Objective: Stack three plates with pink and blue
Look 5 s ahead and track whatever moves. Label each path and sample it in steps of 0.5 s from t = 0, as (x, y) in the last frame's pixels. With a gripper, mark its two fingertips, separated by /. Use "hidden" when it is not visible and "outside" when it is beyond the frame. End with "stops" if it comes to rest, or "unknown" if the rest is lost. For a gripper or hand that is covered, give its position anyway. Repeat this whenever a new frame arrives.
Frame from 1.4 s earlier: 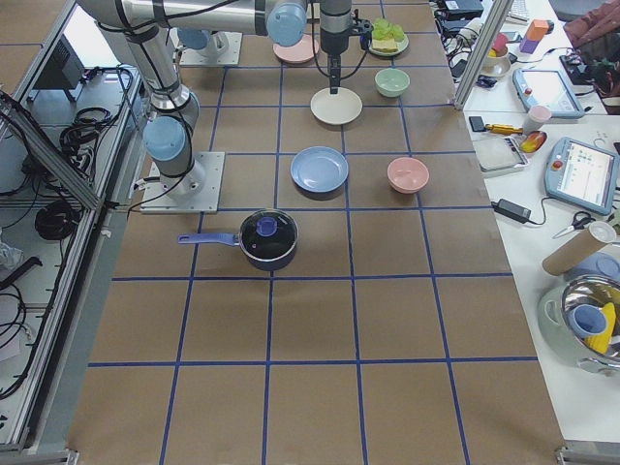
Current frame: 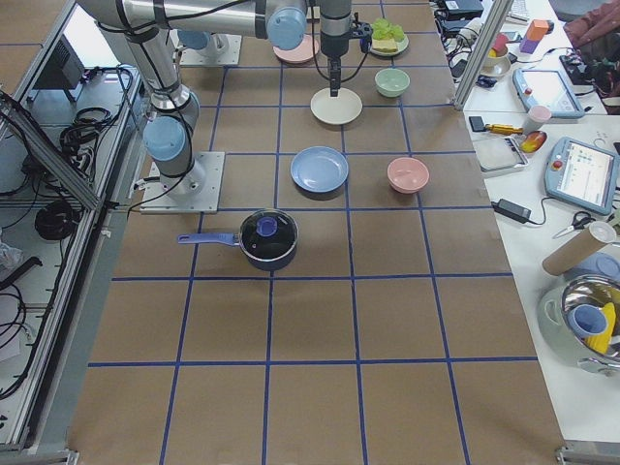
pink plate: (295, 47) (295, 47) (295, 47) (295, 47) (295, 47) (301, 44) (310, 39) (321, 40) (337, 56) (345, 71) (341, 83)
blue plate: (320, 169) (320, 169) (320, 169) (320, 169) (320, 169) (320, 169) (320, 169) (323, 167) (332, 161) (339, 158) (341, 157)
right gripper: (334, 97)/(334, 93) (334, 108)/(335, 103) (334, 121)/(335, 116) (330, 170)/(331, 163) (330, 188)/(332, 182) (329, 196)/(331, 190) (328, 196)/(329, 192) (329, 194)/(330, 191) (336, 188)/(337, 184) (341, 184)/(342, 180) (343, 184)/(344, 180)
left gripper: outside outside outside (302, 47)/(304, 43) (296, 59)/(297, 55) (299, 60)/(299, 56) (310, 53)/(310, 48) (323, 53)/(323, 49) (340, 70)/(340, 66) (348, 84)/(349, 80) (344, 96)/(345, 92)

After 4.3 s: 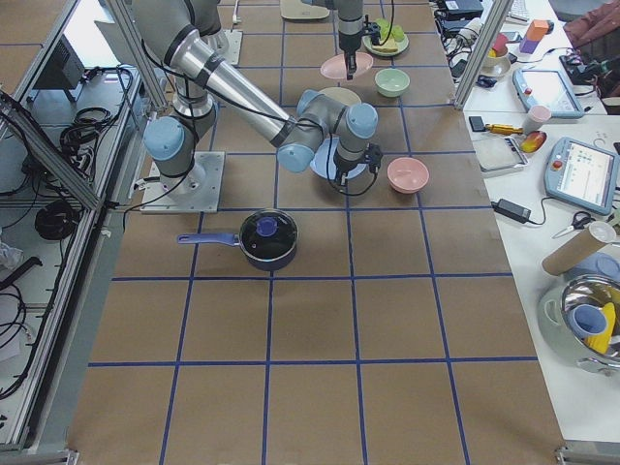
pink plate: (347, 66) (343, 78) (338, 90) (335, 100) stops
blue plate: (338, 158) (340, 158) (342, 157) (344, 157) (345, 157) (345, 156) (346, 154) (349, 143) (349, 123) (345, 99) (342, 91)
right gripper: (340, 184)/(341, 180) (342, 184)/(343, 180) (345, 184)/(346, 180) (347, 184)/(348, 180) (347, 184)/(348, 180) (347, 183)/(348, 179) (347, 182)/(348, 178) (348, 169)/(349, 165) (345, 145)/(346, 141) (336, 118)/(337, 114) (332, 108)/(333, 104)
left gripper: (350, 79)/(351, 76) (346, 91)/(346, 87) (341, 103)/(342, 99) (338, 112)/(339, 108) (340, 108)/(342, 103) (346, 92)/(348, 86) (353, 76)/(355, 70) (356, 38)/(357, 33) outside outside outside

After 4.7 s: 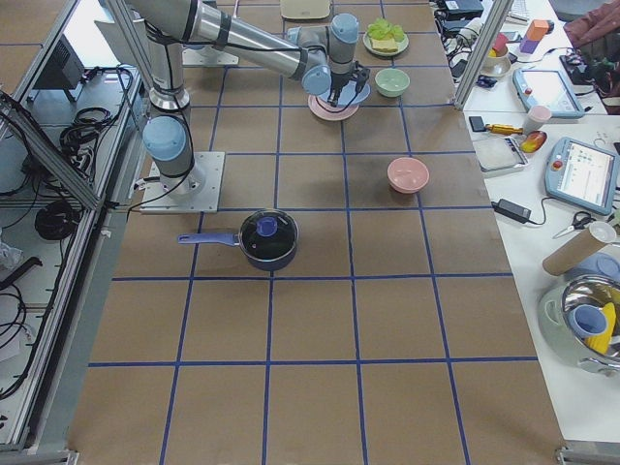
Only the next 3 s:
blue plate: (344, 89) (340, 93) (336, 97) stops
right gripper: (332, 107)/(333, 103) (331, 109)/(333, 105) (331, 112)/(332, 107) (341, 116)/(342, 110) (354, 113)/(355, 107) (354, 99)/(355, 92) (355, 85)/(355, 78)

